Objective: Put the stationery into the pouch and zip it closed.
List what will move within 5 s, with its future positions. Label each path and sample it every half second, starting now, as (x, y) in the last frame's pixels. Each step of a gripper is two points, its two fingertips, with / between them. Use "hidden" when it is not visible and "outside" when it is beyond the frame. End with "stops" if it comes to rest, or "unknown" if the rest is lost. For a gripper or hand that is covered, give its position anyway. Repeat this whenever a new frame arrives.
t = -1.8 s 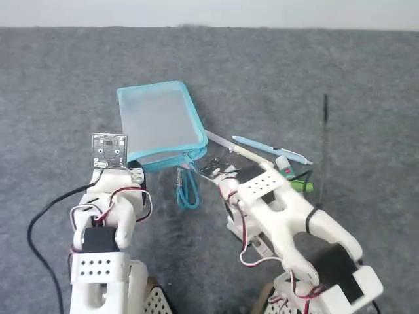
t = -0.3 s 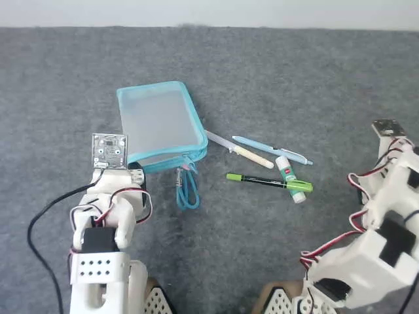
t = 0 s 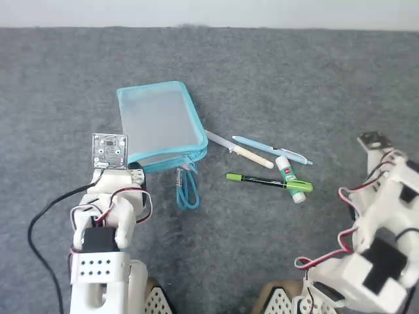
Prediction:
blue mesh zipper pouch: (162, 127) (162, 127) (162, 127) (166, 127) (169, 127) (179, 126) (187, 126) (191, 126) (189, 125) (187, 129) (186, 129)
small pink eraser box: hidden hidden hidden hidden (216, 182) hidden hidden hidden hidden (215, 197) (221, 241)
left gripper: (127, 161)/(132, 161) (127, 161)/(132, 161) (127, 161)/(132, 161) (132, 161)/(138, 161) (138, 161)/(143, 161) (150, 161)/(156, 161) (158, 161)/(164, 162) (167, 162)/(172, 163) (172, 162)/(177, 163) (163, 164)/(168, 164) (157, 163)/(162, 164)
right gripper: (365, 218)/(355, 220) (367, 220)/(358, 222) (369, 219)/(360, 220) (309, 203)/(300, 207) (248, 187)/(240, 193) (214, 166)/(206, 173) (205, 155)/(197, 161) (206, 152)/(198, 158) (207, 143)/(196, 150) (213, 139)/(194, 150) (223, 155)/(205, 166)

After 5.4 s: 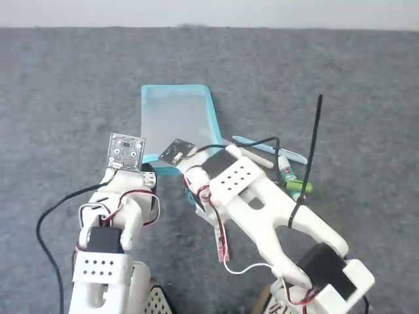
blue mesh zipper pouch: (181, 130) (181, 130) (181, 130) (180, 129) (177, 128) (175, 126) (179, 120) (195, 106) (177, 118) (167, 122) (160, 125)
left gripper: (141, 162)/(146, 162) (141, 162)/(146, 162) (141, 162)/(146, 162) (141, 161)/(146, 162) (139, 160)/(145, 161) (138, 159)/(144, 159) (131, 154)/(150, 158) (114, 145)/(166, 157) (116, 143)/(167, 153) (123, 145)/(172, 156) (130, 146)/(176, 159)
right gripper: (219, 216)/(206, 225) (230, 201)/(216, 210) (240, 186)/(225, 196) (245, 173)/(230, 183) (231, 166)/(217, 176) (216, 159)/(204, 169) (211, 153)/(202, 162) (221, 148)/(217, 152) (205, 160)/(201, 165) (201, 164)/(198, 169) (198, 167)/(195, 172)

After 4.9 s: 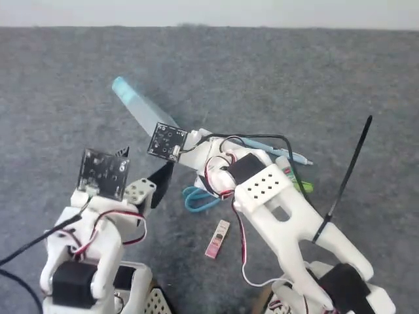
blue mesh zipper pouch: (160, 126) (160, 124) (158, 124) (149, 130) (146, 132) (160, 137) (172, 143) (169, 143) (160, 141) (151, 140) (147, 139)
left gripper: (129, 147)/(175, 159) (135, 145)/(179, 160) (140, 151)/(185, 167) (136, 149)/(180, 164) (126, 139)/(169, 155) (128, 142)/(150, 152) (136, 159)/(144, 161) (131, 164)/(138, 165) (117, 161)/(124, 161) (108, 160)/(115, 160) (105, 160)/(112, 160)
right gripper: (198, 167)/(195, 172) (198, 166)/(195, 171) (196, 166)/(193, 170) (190, 171)/(186, 175) (184, 173)/(181, 177) (190, 171)/(187, 176) (194, 172)/(191, 176) (207, 174)/(201, 182) (242, 180)/(232, 191) (288, 186)/(273, 195) (300, 187)/(287, 193)

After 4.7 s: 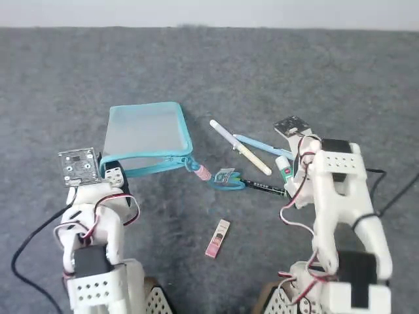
blue mesh zipper pouch: (147, 139) (147, 139) (147, 139) (147, 139) (148, 139) (148, 139) (148, 139) (156, 141) (197, 149) (204, 150) (190, 147)
green and white glue stick: (290, 179) (289, 179) (280, 180) (295, 167) (336, 184) (350, 188) (351, 189) (341, 193) (261, 189) (222, 192) (209, 200)
green and black marker: (269, 189) (267, 185) (254, 190) (258, 186) (264, 193) (264, 193) (264, 193) (264, 193) hidden hidden hidden
left gripper: (105, 160)/(112, 160) (105, 160)/(112, 160) (105, 161)/(112, 161) (105, 162)/(113, 162) (107, 164)/(114, 164) (107, 164)/(114, 164) (107, 164)/(114, 164) (115, 165)/(122, 165) (157, 172)/(164, 173) (163, 172)/(170, 173) (146, 167)/(152, 168)
right gripper: (303, 188)/(286, 196) (299, 186)/(287, 191) (292, 187)/(282, 194) (306, 173)/(295, 180) (346, 196)/(335, 200) (359, 200)/(348, 203) (360, 201)/(349, 205) (351, 204)/(340, 208) (275, 196)/(265, 203) (237, 196)/(228, 206) (224, 203)/(216, 213)

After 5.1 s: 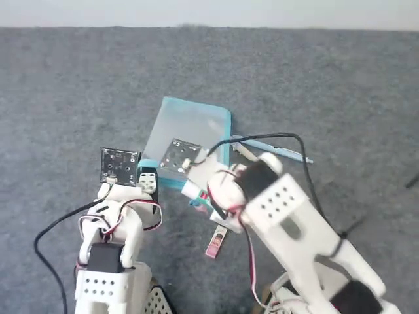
blue mesh zipper pouch: (187, 146) (191, 145) (195, 143) (200, 142) (194, 142) (188, 141) stops
green and white glue stick: (206, 201) (194, 178) (181, 155) (169, 132) (186, 125) (204, 118) stops
green and black marker: hidden hidden hidden (264, 191) (264, 191) (264, 191) (264, 191) (279, 184) (297, 187) (239, 200) (218, 194)
left gripper: (142, 166)/(149, 167) (148, 167)/(155, 168) (155, 168)/(161, 169) (161, 169)/(167, 170) (153, 168)/(159, 169) (145, 167)/(151, 169) stops
right gripper: (222, 205)/(214, 214) (225, 184)/(215, 194) (228, 162)/(215, 173) (230, 141)/(215, 153) (262, 165)/(251, 178) (293, 188)/(287, 202) (288, 190)/(285, 199) (302, 197)/(298, 203) (319, 201)/(314, 207) (265, 210)/(261, 217) (237, 200)/(232, 206)

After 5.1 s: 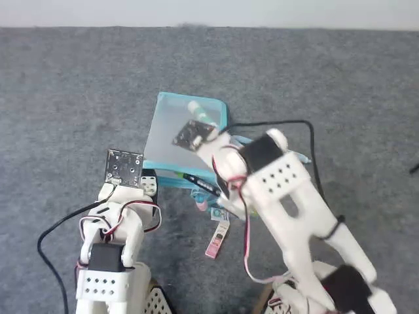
blue mesh zipper pouch: (188, 141) (183, 136) (178, 133) (172, 134) stops
green and white glue stick: (204, 118) (192, 110) (184, 107) (181, 109) stops
green and black marker: (216, 192) (200, 168) (185, 145) (171, 123) stops
light blue pen: (272, 150) (272, 150) (272, 150) (272, 150) (272, 150) (273, 152) (273, 156) (287, 148) (268, 152) (213, 200) (215, 189)
left gripper: (143, 167)/(149, 169) (151, 167)/(157, 168) (149, 166)/(155, 167) (132, 164)/(139, 165) stops
right gripper: (232, 197)/(228, 203) (214, 172)/(207, 180) (229, 154)/(220, 163) (295, 145)/(283, 156) (303, 151)/(293, 164) (302, 157)/(295, 168) (300, 164)/(295, 171) (310, 160)/(305, 166) (293, 167)/(288, 172) (243, 209)/(239, 215) (234, 197)/(229, 203)

